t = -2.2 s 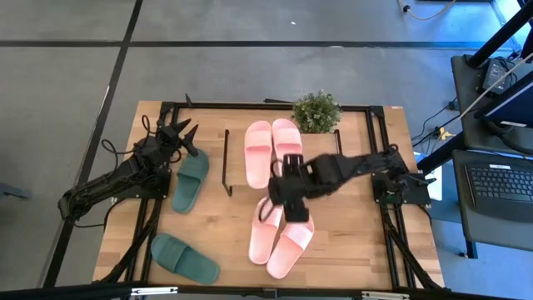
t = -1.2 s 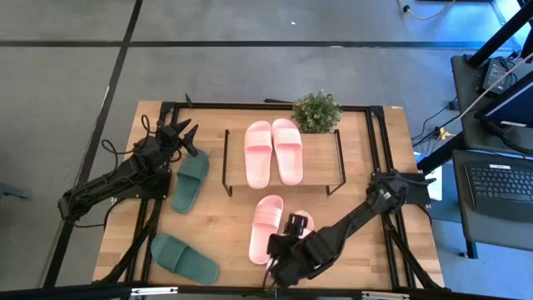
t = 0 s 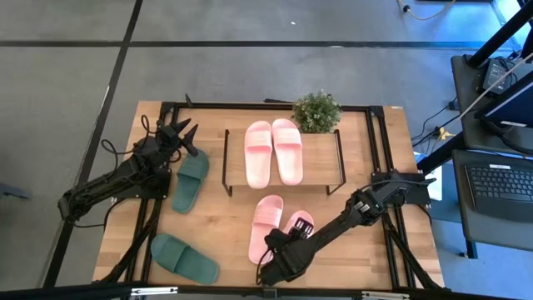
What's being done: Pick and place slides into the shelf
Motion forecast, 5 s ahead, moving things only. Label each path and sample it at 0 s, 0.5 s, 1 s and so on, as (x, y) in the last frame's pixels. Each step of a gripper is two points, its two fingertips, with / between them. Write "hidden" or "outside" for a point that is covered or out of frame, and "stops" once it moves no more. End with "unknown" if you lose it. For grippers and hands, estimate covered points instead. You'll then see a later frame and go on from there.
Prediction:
pink slide sandal: (290, 244) (289, 245) (295, 244) (302, 243) (310, 235) (317, 220) stops
robot's right gripper: (289, 245)/(294, 236) (291, 243)/(292, 242) (294, 248)/(294, 248) (304, 245)/(304, 245) (313, 231)/(313, 231) (319, 215)/(319, 215) (320, 208)/(320, 207) (318, 210)/(318, 209) (317, 212)/(318, 207) (315, 215)/(317, 206) (312, 247)/(317, 236)

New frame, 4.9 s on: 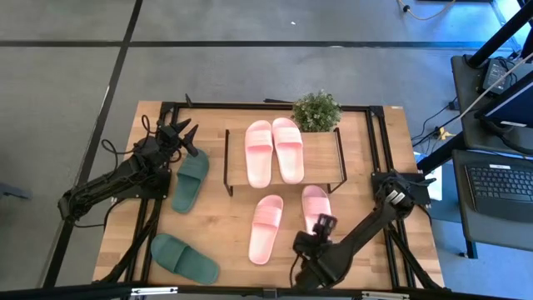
pink slide sandal: (317, 219) (317, 219) (317, 219) (316, 217) (312, 202) (306, 189) (303, 181) stops
robot's right gripper: (312, 238)/(315, 227) (317, 269)/(323, 257) (320, 273)/(325, 262) (323, 258)/(329, 249) (327, 232)/(335, 225) (318, 217)/(325, 210) (314, 207)/(321, 200) (317, 213)/(323, 205) (297, 231)/(301, 220) (298, 230)/(302, 219) (295, 227)/(297, 216)

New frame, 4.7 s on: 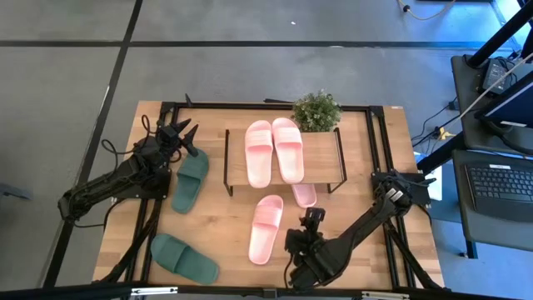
robot's right gripper: (298, 229)/(301, 218) (295, 228)/(298, 218) (308, 219)/(311, 211) (305, 219)/(307, 210) (306, 216)/(307, 208) (306, 213)/(306, 205) (306, 207)/(305, 199) (304, 208)/(304, 200) (304, 209)/(305, 201) (305, 205)/(305, 205) (305, 205)/(305, 204)

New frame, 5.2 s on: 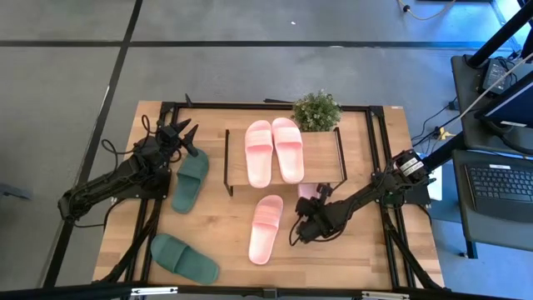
robot's right gripper: (307, 204)/(307, 203) (313, 205)/(313, 204) (314, 209)/(315, 206) (313, 211)/(315, 205) (309, 215)/(313, 204) (299, 220)/(303, 208) (273, 234)/(275, 221) (261, 240)/(260, 227) (267, 233)/(266, 223) (270, 228)/(270, 218) (270, 221)/(271, 214)

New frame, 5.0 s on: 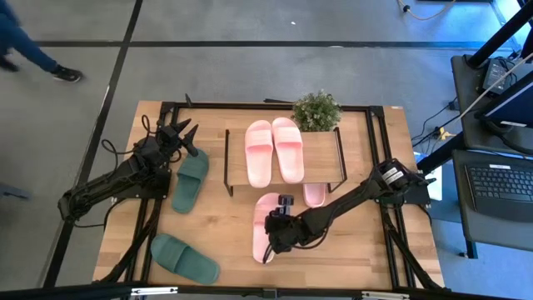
pink slide sandal: (266, 227) (276, 220) (287, 219) (291, 216) (292, 213) stops
robot's right gripper: (270, 221)/(271, 214) (278, 208)/(278, 207) (292, 207)/(292, 206) (294, 204)/(295, 204) (296, 204)/(297, 201) (294, 206)/(297, 199) (289, 230)/(291, 221) (285, 263)/(287, 253) (294, 259)/(297, 250) (297, 252)/(300, 243) (300, 253)/(303, 244)

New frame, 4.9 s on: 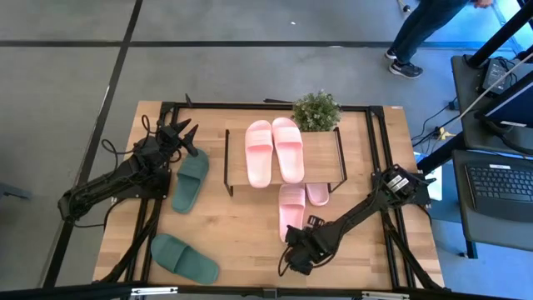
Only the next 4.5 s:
pink slide sandal: (292, 211) (291, 210) (291, 209) (289, 202) (288, 190) (287, 181) stops
robot's right gripper: (302, 249)/(305, 240) (293, 253)/(295, 244) (285, 256)/(286, 247) (293, 248)/(295, 239) (290, 234)/(293, 226) (291, 221)/(293, 213) (290, 219)/(292, 211) (292, 220)/(294, 212) (290, 227)/(291, 218) (290, 216)/(291, 206)

